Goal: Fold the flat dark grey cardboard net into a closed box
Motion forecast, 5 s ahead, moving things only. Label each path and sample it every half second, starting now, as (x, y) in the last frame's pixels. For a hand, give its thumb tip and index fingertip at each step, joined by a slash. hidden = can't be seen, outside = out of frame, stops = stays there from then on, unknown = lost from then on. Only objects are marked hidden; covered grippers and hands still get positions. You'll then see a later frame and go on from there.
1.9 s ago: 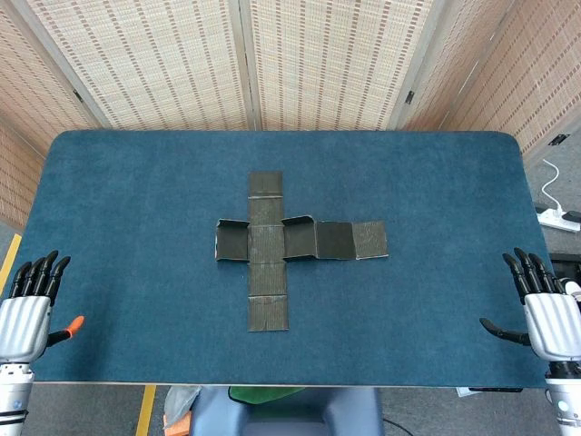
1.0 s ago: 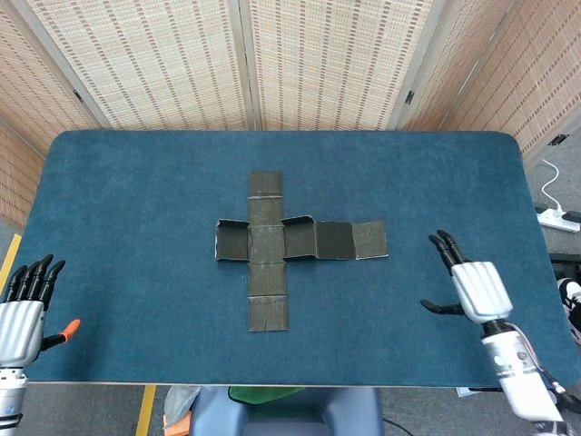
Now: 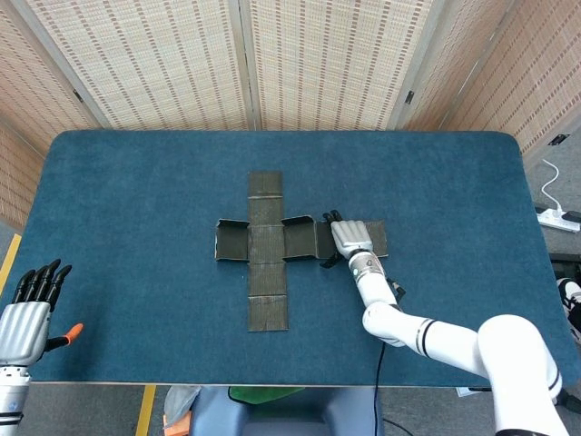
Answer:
dark grey cardboard box net: (286, 247) (286, 247) (286, 247) (286, 256) (283, 271) (280, 278) (277, 283) (274, 286) (273, 289) (268, 291) (267, 290)
left robot hand: (82, 324)/(72, 265) (82, 326)/(71, 267) (82, 328)/(71, 268) (90, 311)/(81, 254) (148, 287)/(153, 239) (188, 288)/(203, 238) (212, 297)/(232, 242) (237, 305)/(251, 247) (245, 315)/(257, 255) (248, 325)/(251, 272) (251, 329)/(247, 285)
right robot hand: (320, 264)/(323, 214) (322, 264)/(323, 214) (324, 263)/(322, 216) (327, 265)/(319, 222) (326, 276)/(311, 233) (322, 282)/(306, 238) (318, 284)/(299, 240) (297, 283)/(275, 246) (286, 286)/(259, 252) (275, 292)/(246, 260) (273, 294)/(240, 268)

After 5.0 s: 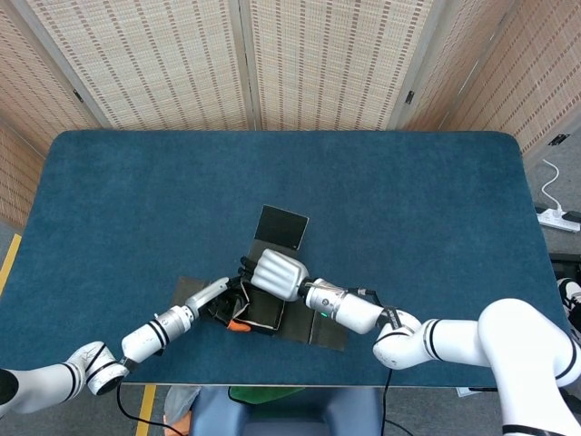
dark grey cardboard box net: (267, 290) (269, 290) (247, 261) (232, 233) (236, 229) (232, 240) (230, 249) (236, 262) (245, 274) (249, 283) (251, 286)
left robot hand: (251, 329)/(247, 285) (250, 330)/(242, 287) (230, 307)/(219, 273) (203, 274)/(198, 246) (203, 273)/(199, 246) (213, 292)/(210, 260) (223, 305)/(215, 268) (231, 314)/(224, 272) (241, 325)/(234, 281) (246, 335)/(241, 287) (248, 339)/(244, 288)
right robot hand: (272, 294)/(240, 268) (275, 292)/(238, 262) (320, 271)/(286, 225) (352, 273)/(343, 215) (312, 278)/(314, 226) (279, 272)/(263, 218) (263, 280)/(232, 237) (256, 294)/(223, 264) (262, 308)/(231, 284) (266, 323)/(236, 303) (270, 329)/(241, 307)

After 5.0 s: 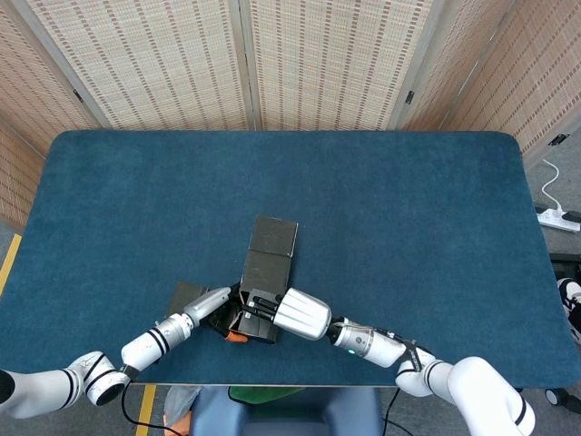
dark grey cardboard box net: (251, 286) (255, 286) (256, 288) (257, 288) (259, 288) (262, 286) (264, 284) (265, 281) (271, 281) stops
left robot hand: (248, 340)/(244, 288) (248, 342)/(245, 288) (247, 342)/(247, 287) (247, 342)/(249, 286) (250, 342)/(251, 284) (252, 341)/(253, 282) (254, 338)/(256, 279) (256, 335)/(257, 276) (261, 333)/(263, 277) stops
right robot hand: (271, 329)/(241, 307) (276, 332)/(247, 311) (271, 335)/(241, 316) (268, 337)/(237, 320) (269, 337)/(240, 320) (273, 334)/(245, 319) (277, 330)/(253, 313) (279, 328)/(255, 310) (283, 328)/(257, 308) (286, 330)/(258, 308) (289, 328)/(259, 308)

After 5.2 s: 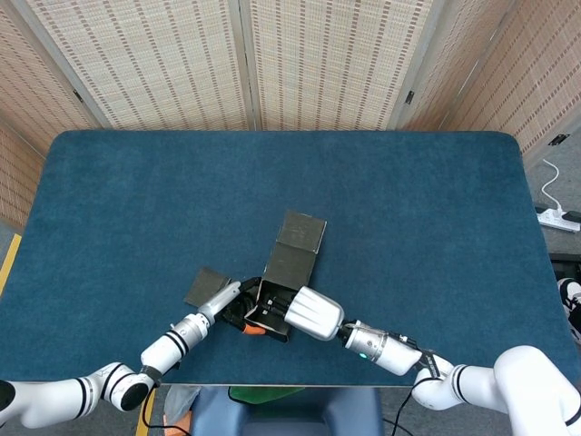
dark grey cardboard box net: (269, 280) (268, 279) (268, 279) (269, 280) (268, 277) (267, 273) (267, 272) (266, 272) (260, 267) (253, 261) (251, 258)
left robot hand: (265, 332)/(263, 280) (266, 333)/(262, 281) (266, 334)/(263, 282) (267, 334)/(263, 283) (265, 329)/(260, 280) (259, 319)/(255, 261) (237, 311)/(230, 245) (227, 310)/(219, 243) (224, 311)/(216, 244) stops
right robot hand: (290, 327)/(261, 307) (288, 327)/(262, 308) (288, 330)/(269, 314) (289, 333)/(275, 319) (293, 328)/(277, 314) (294, 313)/(271, 291) (329, 326)/(314, 271) (314, 332)/(317, 272) (289, 324)/(296, 268) (285, 315)/(290, 259) (270, 313)/(285, 260)

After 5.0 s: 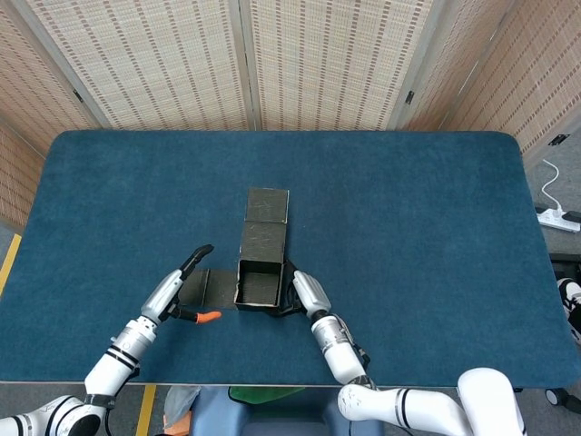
dark grey cardboard box net: (251, 258) (251, 235) (253, 226) (259, 239) (262, 249) (264, 256) (267, 257) (267, 258) (265, 261) stops
left robot hand: (221, 314)/(213, 247) (219, 330)/(218, 282) (228, 338)/(232, 311) (225, 298)/(224, 264) (226, 284)/(240, 256) (236, 292)/(251, 264) (244, 299)/(261, 280) (244, 303)/(260, 289) (240, 306)/(255, 292) stops
right robot hand: (270, 313)/(285, 260) (263, 284)/(287, 243) (270, 274)/(294, 235) (278, 291)/(298, 248) (275, 308)/(290, 259) (275, 314)/(288, 264) (277, 315)/(289, 267) (277, 317)/(288, 267) (277, 320)/(286, 269) stops

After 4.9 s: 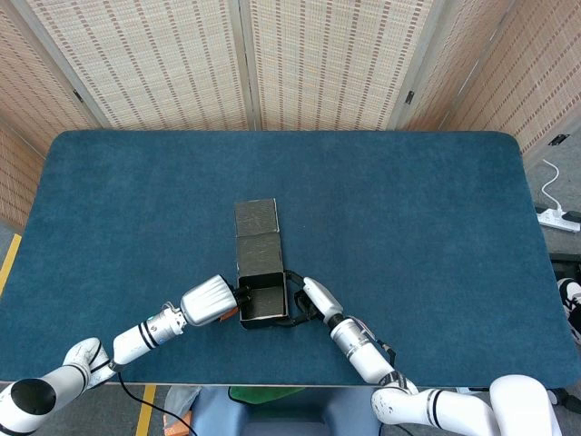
dark grey cardboard box net: (261, 264) (267, 252) (260, 247) (262, 249) (263, 250) (263, 250) (262, 247) (260, 241) (263, 244) (251, 278) (249, 303)
left robot hand: (239, 308)/(251, 296) (236, 304)/(261, 285) (226, 300)/(245, 261) (220, 309)/(231, 255) (225, 312)/(232, 256) (240, 309)/(238, 255) (250, 306)/(242, 255) (250, 304)/(239, 257) (250, 315)/(240, 261) (239, 308)/(227, 259) (232, 315)/(239, 264)
right robot hand: (275, 323)/(283, 272) (276, 311)/(289, 262) (269, 312)/(282, 256) (279, 318)/(287, 259) (303, 309)/(311, 240) (318, 302)/(327, 229) (324, 294)/(333, 232) (329, 281)/(337, 241) (281, 246)/(289, 206) (235, 243)/(238, 210) (251, 301)/(248, 264)

